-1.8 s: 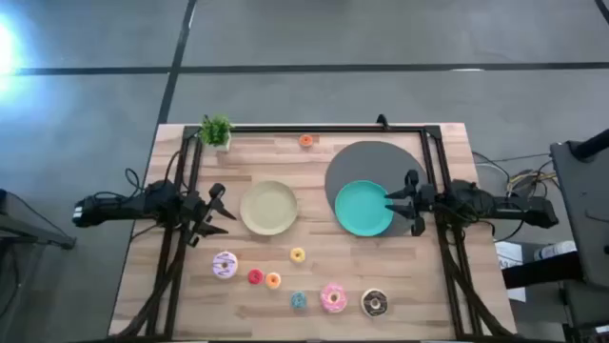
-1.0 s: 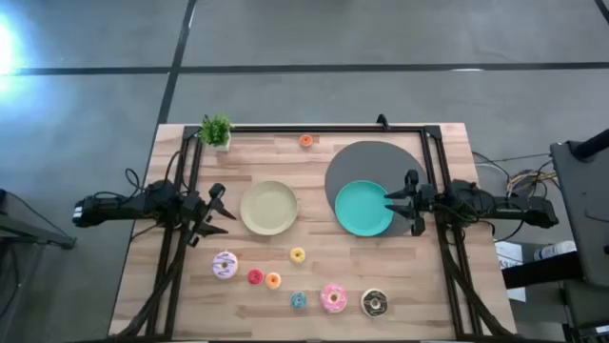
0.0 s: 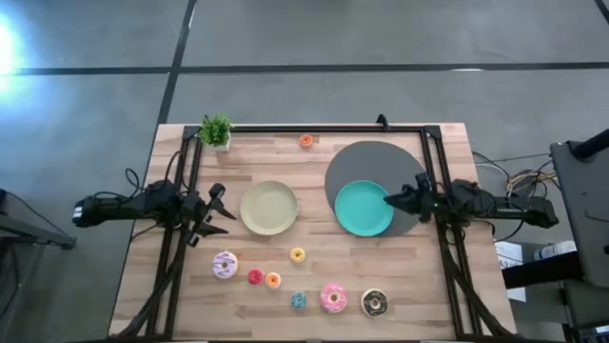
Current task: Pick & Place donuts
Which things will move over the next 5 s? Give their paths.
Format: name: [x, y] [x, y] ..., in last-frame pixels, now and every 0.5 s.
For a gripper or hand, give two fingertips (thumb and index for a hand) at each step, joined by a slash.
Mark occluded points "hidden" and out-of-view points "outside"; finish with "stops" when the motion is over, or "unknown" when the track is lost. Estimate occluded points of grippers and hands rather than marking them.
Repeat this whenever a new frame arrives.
chocolate donut: [375, 303] [375, 303] [375, 303] [375, 303] [375, 302] [376, 295] [379, 221] hidden hidden hidden [380, 219]
robot's right gripper: [385, 201]/[384, 199] [391, 188]/[388, 188] [395, 245]/[399, 243] [381, 299]/[389, 286] [376, 299]/[384, 287] [375, 289]/[377, 288] [382, 220]/[383, 219] [377, 219]/[381, 217] [377, 224]/[387, 216] [385, 212]/[397, 203] [343, 275]/[345, 259]

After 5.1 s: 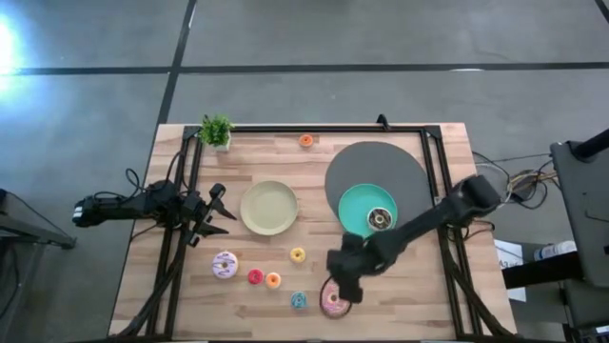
large pink donut: [333, 298] hidden hidden [356, 248] [360, 226] [365, 205] [366, 196] stops
robot's left gripper: [237, 222]/[231, 233] [237, 222]/[231, 233] [237, 222]/[231, 233] [237, 222]/[231, 233] [237, 222]/[231, 233] [237, 222]/[231, 233] [237, 222]/[231, 233] [237, 222]/[231, 233] [237, 222]/[231, 233] [231, 208]/[223, 209] [238, 191]/[236, 190]
robot's right gripper: [338, 283]/[339, 267] [329, 298]/[331, 282] [334, 295]/[336, 286] [363, 239]/[364, 238] [378, 197]/[378, 197] [369, 195]/[371, 195] [368, 194]/[376, 190] [345, 218]/[349, 204] [325, 244]/[328, 231] [328, 245]/[332, 233] [330, 244]/[335, 233]

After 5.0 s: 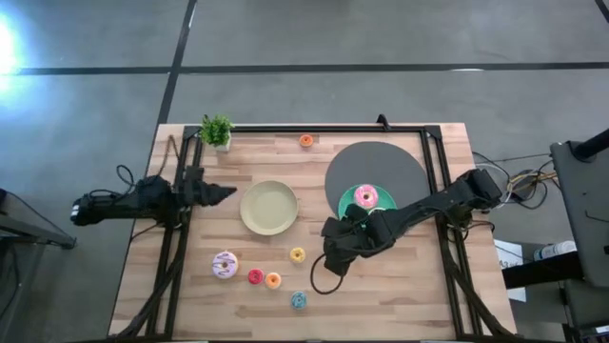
purple striped donut: [225, 265] [225, 265] [225, 265] [225, 265] [225, 265] [239, 257] [294, 215] [344, 211] [352, 214] stops
robot's left gripper: [238, 191]/[236, 190] [221, 225]/[225, 230] [217, 242]/[220, 250] [222, 254]/[225, 262] [224, 257]/[226, 264] [234, 259]/[235, 259] [298, 205]/[298, 205] [346, 206]/[347, 206] [349, 209]/[350, 211] [351, 211]/[355, 217] [347, 207]/[351, 214]
robot's right gripper: [330, 244]/[335, 233] [339, 240]/[343, 229] [346, 235]/[349, 225] [348, 227]/[351, 218] [353, 215]/[357, 206] [372, 189]/[378, 182] [377, 183]/[383, 176] [395, 155]/[402, 150] [397, 155]/[405, 149] [403, 153]/[410, 148] [398, 158]/[406, 153]

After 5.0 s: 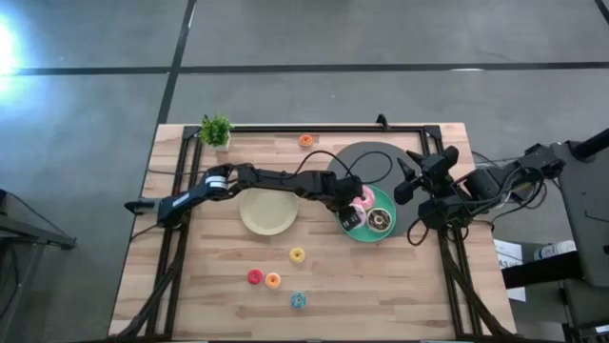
human hand: outside outside outside outside outside outside [329, 330]/[334, 318] [330, 329]/[335, 317] [333, 327]/[338, 315] [326, 330]/[336, 316] [316, 334]/[333, 313]
robot's left gripper: [347, 207]/[351, 214] [346, 205]/[352, 213] [329, 189]/[335, 198] [313, 184]/[319, 194] [265, 184]/[273, 190] [251, 173]/[259, 178] [247, 158]/[255, 162] [245, 152]/[253, 155] stops
robot's right gripper: [398, 158]/[406, 153] [398, 159]/[405, 153] [396, 166]/[403, 159] [373, 191]/[378, 184] [319, 181]/[321, 173] [306, 157]/[308, 150] [304, 147]/[305, 141] [305, 150]/[305, 145] [305, 147]/[307, 141] [302, 140]/[305, 137] [300, 137]/[305, 135]

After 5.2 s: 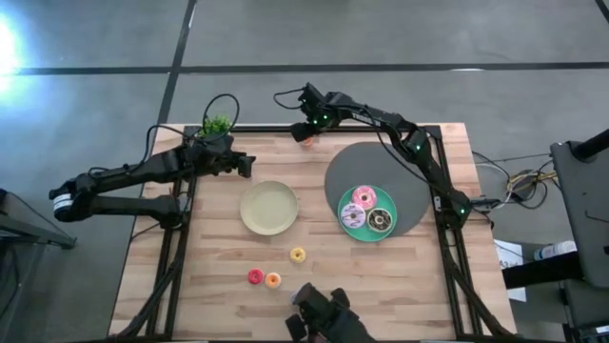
small orange and pink donut: [305, 141] [305, 141] [310, 141] [318, 141] [324, 141] hidden hidden hidden hidden [299, 154] [289, 189]
human hand: [312, 334]/[332, 312] [313, 333]/[334, 313] [315, 332]/[337, 314] [318, 333]/[342, 314] [327, 332]/[347, 314] [352, 323]/[354, 311] [352, 320]/[355, 309] [350, 320]/[352, 310] [349, 325]/[351, 316] outside outside
robot's left gripper: [246, 154]/[254, 156] [246, 154]/[254, 156] [246, 154]/[254, 156] [246, 154]/[254, 156] [246, 153]/[254, 157] [246, 153]/[254, 157] [246, 153]/[254, 157] [246, 154]/[254, 157] [246, 154]/[254, 157] [247, 157]/[254, 161] [266, 168]/[267, 177]
robot's right gripper: [304, 136]/[308, 135] [309, 137]/[314, 136] [296, 133]/[301, 133] [306, 141]/[310, 141] [319, 133]/[323, 131] [322, 145]/[324, 137] [324, 149]/[325, 142] [324, 149]/[324, 144] [320, 149]/[320, 149] [300, 156]/[300, 156] [293, 194]/[293, 194]

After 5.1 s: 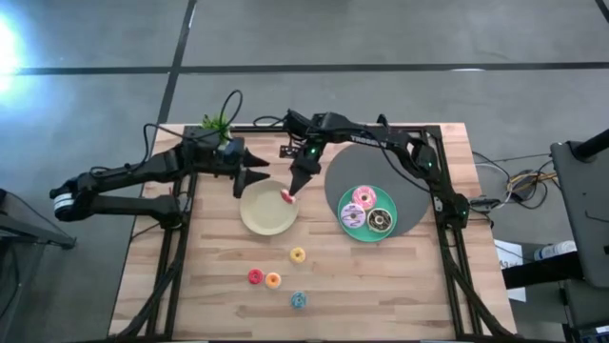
small orange and pink donut: [287, 196] [285, 193] [284, 190] [282, 187] [272, 197] [262, 207] [254, 214] [257, 210] [256, 207] stops
robot's left gripper: [268, 165]/[268, 174] [272, 176]/[270, 187] [281, 180]/[279, 190] [282, 180]/[280, 189] [281, 183]/[280, 186] [273, 192]/[273, 192] [253, 215]/[253, 215] [252, 210]/[254, 212] [248, 201]/[251, 205] [247, 184]/[249, 189] [241, 180]/[244, 185]
robot's right gripper: [291, 196]/[291, 196] [285, 186]/[285, 186] [285, 186]/[285, 186] [285, 186]/[285, 186] [286, 186]/[286, 186] [288, 182]/[290, 181] [299, 165]/[303, 158] [300, 165]/[304, 158] [300, 165]/[304, 158] [311, 198]/[311, 188] [304, 236]/[303, 226]

